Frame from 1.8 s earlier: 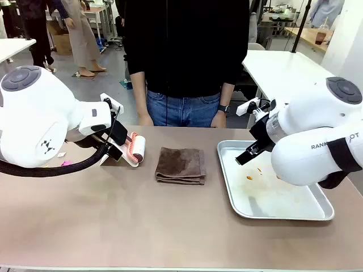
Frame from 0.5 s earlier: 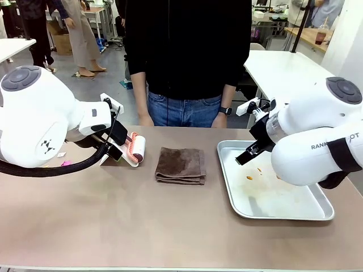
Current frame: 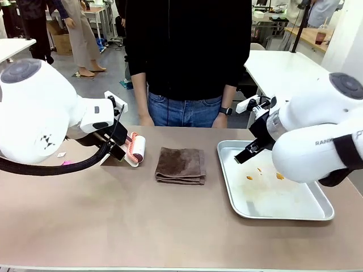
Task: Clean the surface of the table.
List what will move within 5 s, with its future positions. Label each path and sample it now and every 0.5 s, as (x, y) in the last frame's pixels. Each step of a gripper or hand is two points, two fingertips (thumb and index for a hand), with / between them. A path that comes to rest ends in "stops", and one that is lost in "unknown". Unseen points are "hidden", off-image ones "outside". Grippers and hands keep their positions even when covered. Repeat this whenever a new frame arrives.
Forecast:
robot's left gripper: (121, 160)/(101, 146) (108, 140)/(87, 129) (46, 120)/(41, 125) (12, 105)/(15, 123) (12, 106)/(16, 128) (18, 105)/(21, 126) (17, 105)/(20, 127) (24, 101)/(25, 121) (82, 101)/(69, 115) (113, 111)/(94, 121) (109, 109)/(90, 119)
robot's right gripper: (255, 147)/(236, 160) (272, 138)/(256, 143) (318, 132)/(313, 116) outside (362, 136)/outside (361, 136)/outside (362, 137)/outside (345, 135)/(350, 113) (287, 130)/(275, 116) (231, 143)/(212, 137) (227, 144)/(208, 139)

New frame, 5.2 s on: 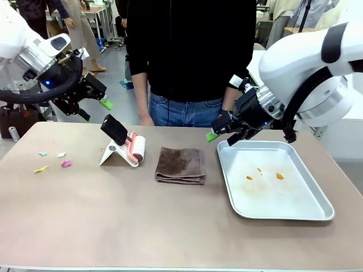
robot's left gripper: (111, 110)/(91, 120) (114, 114)/(92, 125) (120, 119)/(98, 130) (121, 121)/(100, 133) (119, 122)/(98, 133) (118, 122)/(97, 134) (118, 123)/(98, 134) (122, 121)/(102, 133) (122, 120)/(103, 132) (124, 125)/(105, 136) (121, 130)/(114, 134)
robot's right gripper: (227, 144)/(208, 139) (213, 153)/(191, 144) (205, 158)/(183, 148) (206, 161)/(184, 152) (210, 163)/(186, 158) (210, 164)/(186, 161) (210, 165)/(186, 163) (211, 165)/(186, 163) (211, 166)/(187, 164) (211, 166)/(187, 164) (204, 169)/(192, 167)

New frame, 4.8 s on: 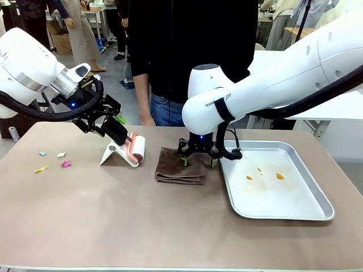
pink lint roller with black handle: (125, 139) (125, 139) (126, 139) (126, 132) (125, 126) (117, 118) (75, 104) (34, 98) (9, 114) (5, 115) (5, 115)
brown cloth: (181, 166) (183, 166) (185, 166) (190, 161) (196, 156) (208, 150) (249, 142) (289, 133) (315, 124) stops
robot's left gripper: (124, 125)/(106, 136) (123, 127)/(112, 135) (120, 129)/(115, 132) (120, 126)/(116, 129) (121, 116)/(116, 119) (111, 111)/(108, 115) (64, 92)/(64, 98) (8, 88)/(11, 96) outside outside outside
robot's right gripper: (210, 166)/(186, 164) (206, 167)/(189, 166) (199, 167)/(194, 166) (197, 166)/(195, 166) (195, 157)/(193, 156) (200, 139)/(199, 137) (243, 143)/(244, 142) (302, 119)/(303, 117) (333, 111)/(335, 108) (330, 113)/(332, 110) (330, 112)/(332, 110)

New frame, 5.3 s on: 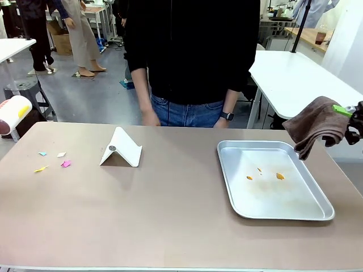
pink lint roller with black handle: (5, 115) (5, 115) (5, 115) (5, 118) (6, 124) (5, 132) (6, 147) (8, 152) (10, 156) (17, 155) (30, 153)
hand on the left: (158, 129)/(153, 137) (95, 113)/(69, 116) (96, 117)/(71, 124) (96, 118)/(71, 125) (97, 118)/(72, 125) (97, 118)/(73, 126) (98, 118)/(74, 126) (98, 118)/(75, 126) (107, 116)/(89, 124) (142, 115)/(140, 118) (141, 131)/(136, 139)
hand on the right: (213, 135)/(216, 143) (213, 135)/(216, 143) (213, 135)/(216, 143) (213, 135)/(216, 143) (213, 135)/(216, 143) (213, 135)/(216, 143) (213, 135)/(216, 143) (213, 135)/(215, 142) (211, 135)/(214, 142) (207, 133)/(210, 140) (204, 130)/(208, 138)
robot's left gripper: outside outside outside outside outside outside outside outside outside outside (13, 147)/(11, 151)

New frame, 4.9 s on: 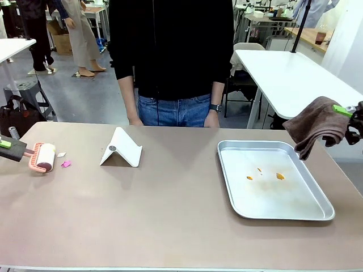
pink lint roller with black handle: (27, 154) (44, 152) (57, 149) (51, 141) (17, 128) (1, 127) (2, 134) stops
brown cloth: (317, 125) (317, 125) (317, 125) (317, 125) (317, 125) (317, 125) (317, 125) (317, 125) (317, 125) (314, 128) (301, 144)
blue paper scrap: hidden hidden (84, 143) (82, 138) (50, 121) (17, 118) (18, 125) stops
hand on the left: (143, 131)/(138, 138) (136, 132)/(132, 139) (137, 130)/(133, 138) (148, 130)/(143, 137) (159, 130)/(155, 138) (163, 130)/(159, 138) (158, 131)/(153, 138) stops
hand on the right: (204, 130)/(208, 138) (203, 131)/(207, 139) (202, 131)/(205, 139) (206, 132)/(209, 140) (218, 133)/(222, 141) (225, 133)/(228, 141) (223, 128)/(227, 137) (218, 132)/(221, 140) stops
robot's left gripper: (9, 147)/(6, 152) (29, 146)/(26, 151) (45, 145)/(42, 149) (37, 132)/(35, 137) outside outside outside stops
robot's right gripper: (330, 112)/(332, 110) (330, 112)/(332, 110) (330, 112)/(332, 110) (330, 112)/(332, 110) (331, 112)/(332, 110) (331, 112)/(332, 110) (331, 112)/(332, 110) (331, 112)/(332, 110) (331, 112)/(332, 110) (330, 113)/(332, 111) (302, 139)/(302, 137)

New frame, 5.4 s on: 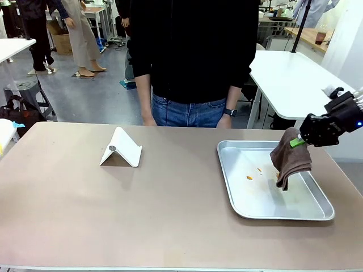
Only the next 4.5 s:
brown cloth: (290, 157) (302, 158) (302, 162) (287, 169) (277, 170) (268, 172) (255, 175) (248, 176) (252, 174) (266, 172)
robot's right gripper: (293, 147)/(292, 146) (305, 147)/(304, 147) (304, 154)/(302, 153) (285, 164)/(284, 163) (267, 168)/(266, 167) (257, 171)/(255, 170) (244, 174)/(242, 174) (233, 177)/(232, 177) (239, 175)/(238, 175) (261, 171)/(260, 171)

